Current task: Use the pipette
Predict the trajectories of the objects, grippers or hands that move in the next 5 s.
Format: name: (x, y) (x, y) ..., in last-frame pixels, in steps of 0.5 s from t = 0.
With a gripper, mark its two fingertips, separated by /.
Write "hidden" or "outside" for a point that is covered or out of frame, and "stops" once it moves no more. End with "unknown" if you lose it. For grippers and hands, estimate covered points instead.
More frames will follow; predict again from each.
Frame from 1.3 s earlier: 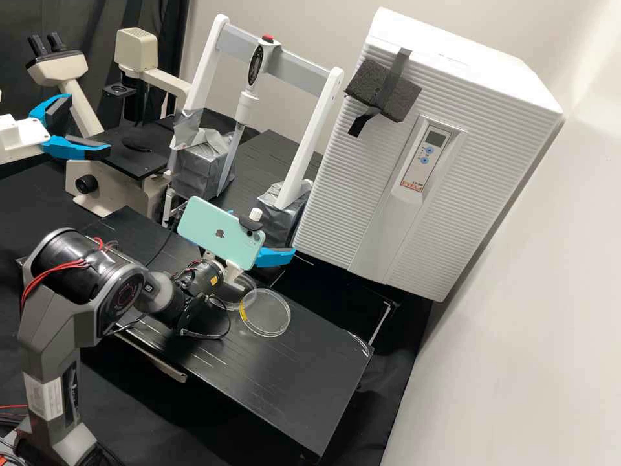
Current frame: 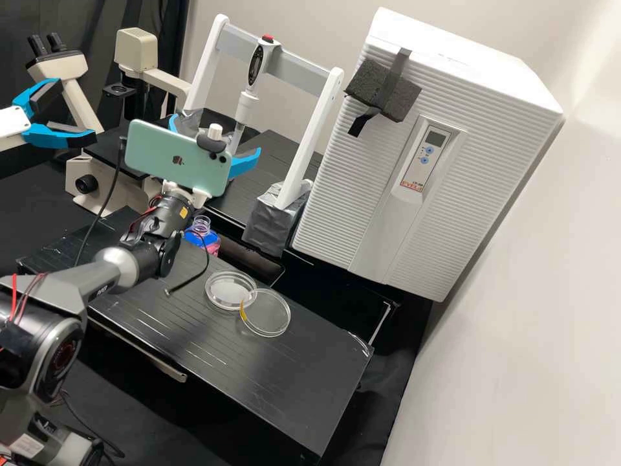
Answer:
robot's left gripper: (78, 135)/(49, 86) (77, 133)/(47, 86) (80, 135)/(49, 90) (82, 136)/(52, 91) (82, 136)/(52, 91) (82, 136)/(52, 91) (82, 132)/(51, 88) (84, 132)/(52, 88) (84, 133)/(53, 89) (101, 151)/(73, 108) (120, 189)/(91, 146)
robot's right gripper: (258, 155)/(178, 120) (270, 117)/(192, 82) (253, 102)/(231, 93) (265, 98)/(243, 88) (266, 102)/(244, 92) (265, 109)/(243, 100) (265, 107)/(244, 98) (265, 107)/(243, 98) (266, 94)/(244, 84) (270, 96)/(247, 82) (245, 125)/(223, 112)

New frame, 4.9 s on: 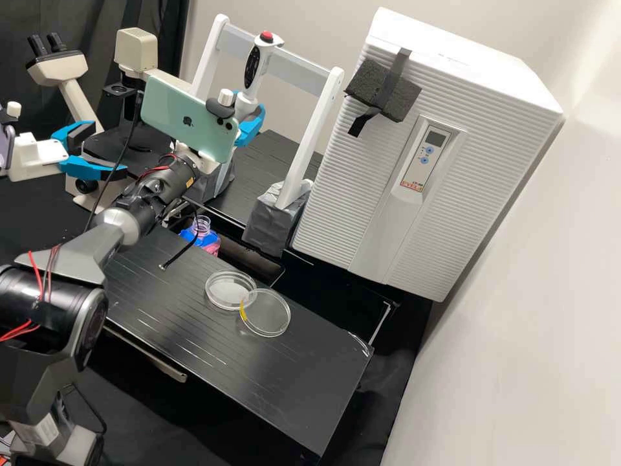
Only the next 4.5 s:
white pipette with red button: (244, 110) (238, 122) (232, 134) (228, 146) (226, 155) (217, 164) (215, 166) (222, 150) (228, 145) (251, 164)
robot's left gripper: (113, 172)/(85, 130) (123, 200)/(95, 157) (125, 205)/(98, 162) (129, 214)/(103, 167) (129, 214)/(103, 167) (129, 220)/(105, 173) (131, 232)/(109, 183) (131, 235)/(110, 186) (132, 240)/(113, 190) (132, 246)/(117, 194)
robot's right gripper: (260, 111)/(238, 97) (242, 126)/(220, 113) (245, 133)/(224, 120) (250, 139)/(229, 126) (243, 152)/(222, 140) (232, 163)/(211, 152) (232, 163)/(212, 152) (241, 142)/(220, 128) (250, 142)/(226, 128) (282, 173)/(258, 155)

